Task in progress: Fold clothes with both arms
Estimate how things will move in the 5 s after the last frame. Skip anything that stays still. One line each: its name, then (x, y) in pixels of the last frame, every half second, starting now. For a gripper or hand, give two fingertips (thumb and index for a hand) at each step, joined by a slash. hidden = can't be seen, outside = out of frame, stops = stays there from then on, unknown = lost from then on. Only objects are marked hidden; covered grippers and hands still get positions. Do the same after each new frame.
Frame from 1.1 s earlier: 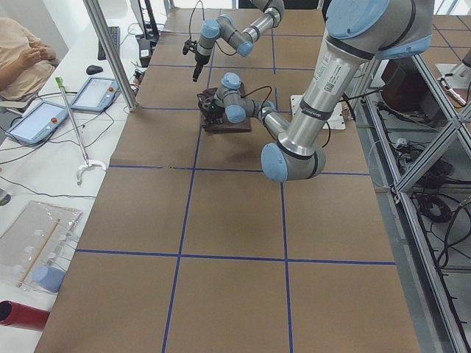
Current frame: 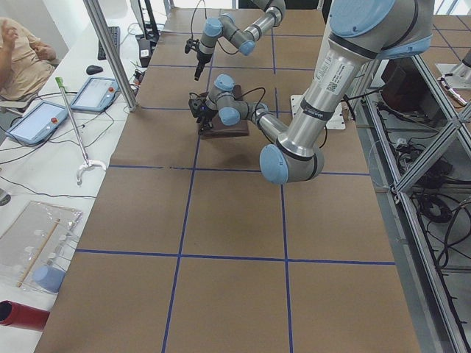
human hand on the left: (14, 28)/(17, 32) (3, 14)/(6, 16) outside outside outside outside outside outside outside outside outside
robot's left gripper: (200, 130)/(198, 125) (209, 129)/(206, 115) (212, 128)/(211, 115) (201, 136)/(200, 124) (190, 141)/(189, 129) (191, 128)/(192, 114) (184, 133)/(191, 120) (168, 158)/(181, 143) (178, 205)/(187, 183) (205, 244)/(208, 219) (221, 258)/(224, 232)
robot's right gripper: (196, 81)/(201, 71) (197, 81)/(201, 71) (198, 81)/(202, 72) (198, 82)/(202, 72) (199, 82)/(203, 72) (199, 73)/(202, 64) (206, 39)/(205, 30) (219, 13)/(218, 6) (232, 9)/(231, 3) (239, 11)/(238, 4) (241, 12)/(241, 6)

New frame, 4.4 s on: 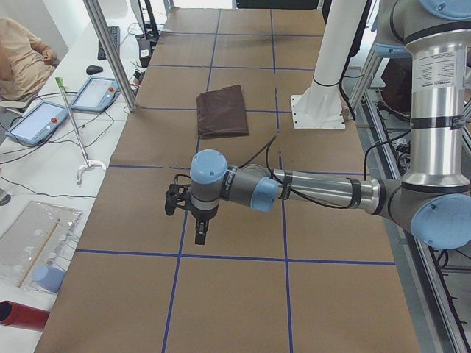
human hand on the left: outside outside outside (45, 56)/(49, 60) (45, 57)/(49, 60) (31, 43)/(34, 47) (17, 30)/(21, 34) outside outside outside outside
human hand on the right: (47, 56)/(46, 62) (47, 55)/(46, 61) (46, 54)/(46, 61) (46, 54)/(46, 60) (46, 54)/(47, 60) (47, 55)/(47, 61) (48, 56)/(48, 61) (50, 58)/(51, 64) stops
robot's left gripper: (200, 241)/(204, 216) (220, 257)/(223, 231) (222, 257)/(224, 231) (219, 257)/(222, 231) (215, 258)/(218, 232) (211, 264)/(215, 238) (215, 256)/(218, 230) (216, 255)/(219, 229) (214, 253)/(218, 227) stops

